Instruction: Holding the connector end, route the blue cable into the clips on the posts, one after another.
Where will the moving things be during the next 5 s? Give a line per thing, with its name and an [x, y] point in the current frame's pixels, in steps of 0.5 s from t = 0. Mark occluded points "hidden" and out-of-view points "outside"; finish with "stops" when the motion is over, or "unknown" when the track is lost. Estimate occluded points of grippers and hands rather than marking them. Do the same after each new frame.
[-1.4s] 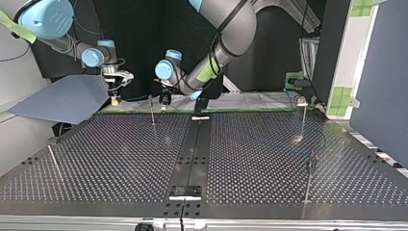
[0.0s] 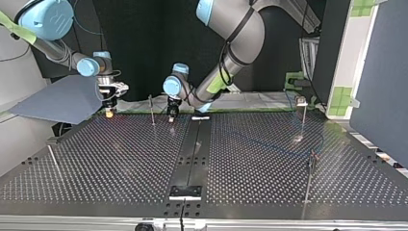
blue cable: [244, 137] [244, 135] [243, 126] stops
robot's left gripper: [170, 119] [167, 110] [164, 96] [158, 87] [153, 87] [155, 89] [157, 89] [159, 87] [150, 85] [153, 84] [162, 79]

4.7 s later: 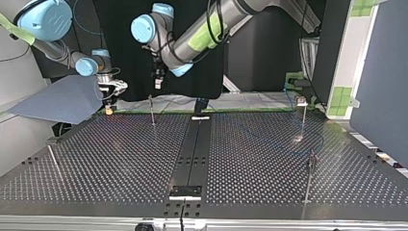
robot's left gripper: [158, 82] [165, 78] [174, 74] [183, 70] [188, 66] [197, 61] [210, 57] [217, 47] [220, 40] stops
robot's right gripper: [112, 109] [112, 109] [112, 109] [112, 110] [112, 110] [111, 109] [108, 112] [103, 115] stops

